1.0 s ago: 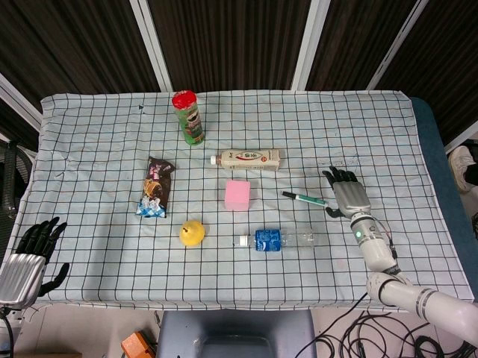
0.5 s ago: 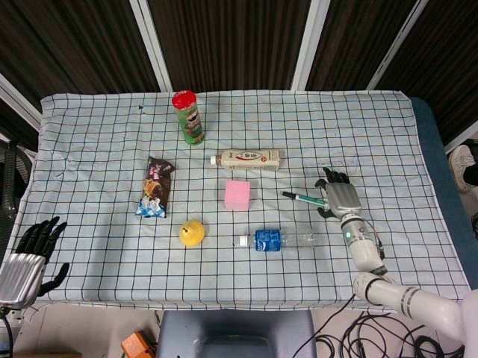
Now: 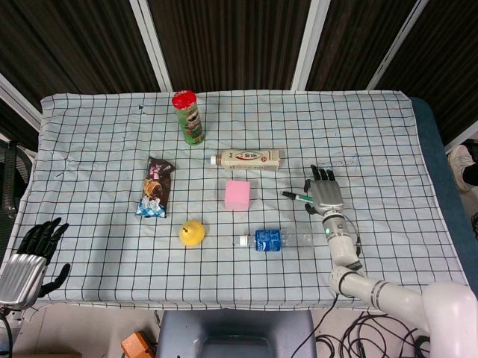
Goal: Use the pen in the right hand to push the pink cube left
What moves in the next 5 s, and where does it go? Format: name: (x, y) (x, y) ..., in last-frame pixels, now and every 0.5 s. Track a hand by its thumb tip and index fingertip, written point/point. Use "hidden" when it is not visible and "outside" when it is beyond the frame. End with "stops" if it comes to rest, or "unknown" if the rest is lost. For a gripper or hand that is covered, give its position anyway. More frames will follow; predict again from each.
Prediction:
green marker pen with black cap: (305, 198) (305, 201) (305, 203) (306, 203) (307, 202) (307, 203) (307, 203) (306, 202) (297, 195) (290, 197) (275, 197)
right robot hand: (307, 205)/(305, 190) (302, 206)/(302, 196) (302, 206)/(302, 199) (302, 206)/(303, 199) (303, 205)/(303, 199) (303, 206)/(304, 199) (303, 206)/(304, 199) (303, 205)/(303, 198) (294, 198)/(294, 190) (287, 200)/(284, 192) (272, 201)/(268, 192)

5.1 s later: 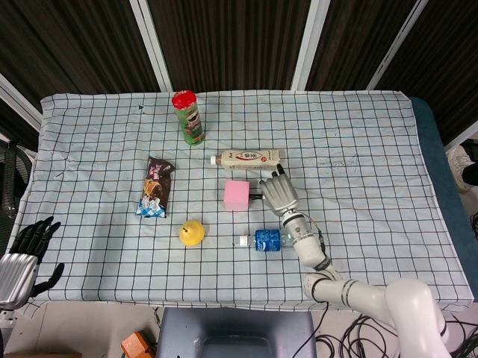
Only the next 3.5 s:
green marker pen with black cap: (271, 197) (256, 196) (240, 194) (235, 194) (275, 193) (316, 202) (318, 206) (318, 206)
pink cube: (236, 195) (221, 194) (205, 192) (193, 191) stops
left robot hand: (61, 264)/(60, 223) (58, 266)/(56, 224) (54, 266)/(50, 223) (51, 265)/(47, 223) (58, 268)/(55, 226) (62, 266)/(60, 225) (58, 266)/(54, 225) (57, 269)/(54, 228)
right robot hand: (269, 201)/(264, 192) (253, 200)/(248, 192) (237, 197)/(231, 189) (231, 198)/(226, 190) (273, 196)/(268, 188) (315, 205)/(309, 194) (322, 215)/(312, 189) (368, 242)/(367, 202)

